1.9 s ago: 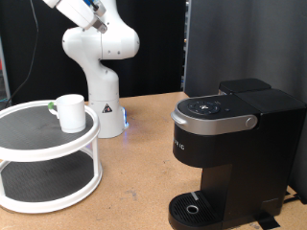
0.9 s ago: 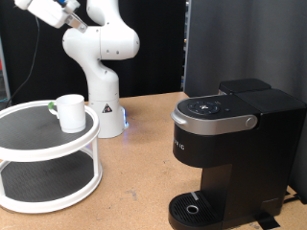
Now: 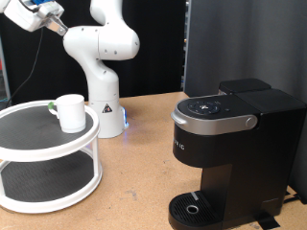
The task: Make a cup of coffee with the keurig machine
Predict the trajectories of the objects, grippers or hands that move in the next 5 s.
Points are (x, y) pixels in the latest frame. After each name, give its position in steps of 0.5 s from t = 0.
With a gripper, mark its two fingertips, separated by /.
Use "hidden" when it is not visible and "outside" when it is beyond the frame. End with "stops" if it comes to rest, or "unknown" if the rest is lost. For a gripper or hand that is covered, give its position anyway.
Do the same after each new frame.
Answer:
white robot gripper: (64, 34)/(66, 31) (53, 37)/(56, 34) (50, 45)/(54, 42) (49, 54)/(53, 52) (47, 64)/(51, 61) (44, 73)/(48, 70) (42, 83)/(46, 80) (40, 90)/(48, 86) (37, 97)/(53, 88) (38, 104)/(58, 94) (41, 108)/(59, 98)

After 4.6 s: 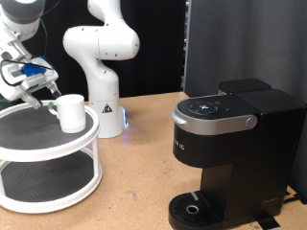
white mug with green-taped handle: (70, 113) (70, 113) (70, 113) (70, 113) (71, 111) (76, 98) (80, 91) (85, 86) (96, 88) (110, 96) (122, 103)
white robot gripper: (39, 106)/(59, 96) (42, 108)/(59, 98) (45, 110)/(59, 100) (48, 112)/(57, 103) (51, 110)/(55, 105) (56, 99)/(60, 95) (61, 91)/(65, 87) (65, 85)/(68, 81) (74, 87)/(78, 83) (88, 94)/(92, 90) (99, 101)/(104, 97)

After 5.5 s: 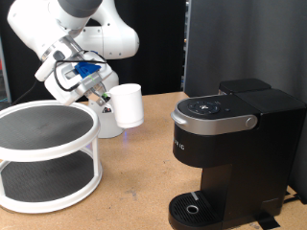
white mug with green-taped handle: (126, 105) (126, 114) (132, 133) (136, 149) (139, 161) (140, 169) (143, 172) (150, 175) (157, 177) (167, 178) (177, 181)
white robot gripper: (103, 103)/(108, 99) (104, 112)/(109, 108) (110, 129)/(115, 125) (114, 144)/(119, 140) (118, 156)/(122, 151) (118, 163)/(123, 159) (121, 166)/(126, 162) (128, 169)/(132, 165) (135, 172)/(140, 168) (145, 173)/(149, 168) (154, 176)/(158, 171)

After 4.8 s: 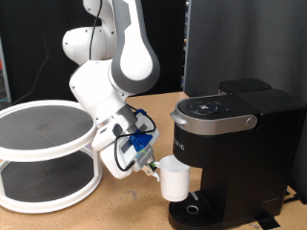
white mug with green-taped handle: (173, 178) (183, 185) (189, 187) (187, 189) stops
white robot gripper: (150, 173)/(154, 169) (159, 180)/(164, 175) (166, 182)/(169, 177) (164, 186)/(170, 172) (160, 186)/(169, 164) (153, 171)/(163, 149) (153, 156)/(161, 134) (156, 135)/(164, 114) (154, 109)/(164, 90) (149, 83)/(158, 65) (158, 72)/(163, 57)

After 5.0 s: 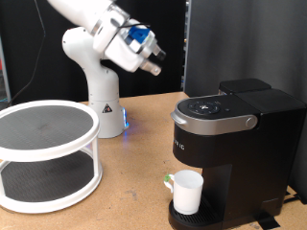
white robot gripper: (158, 72)/(163, 57) (183, 59)/(183, 51) (191, 52)/(176, 50) (195, 55)/(170, 51) (198, 58)/(166, 50) (206, 52)/(169, 43) (213, 54)/(174, 43) (219, 59)/(179, 48) (226, 60)/(186, 49) (231, 66)/(192, 54) (226, 76)/(197, 65)

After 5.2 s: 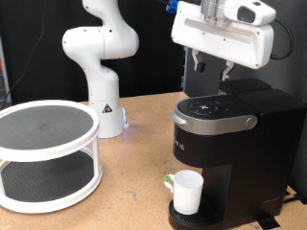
white robot gripper: (222, 79)/(200, 69) (211, 87)/(200, 82) (204, 94)/(200, 92) (204, 101)/(199, 100) (203, 108)/(198, 107) (201, 109)/(196, 107) (199, 108)/(195, 106) (198, 107)/(193, 105) stops

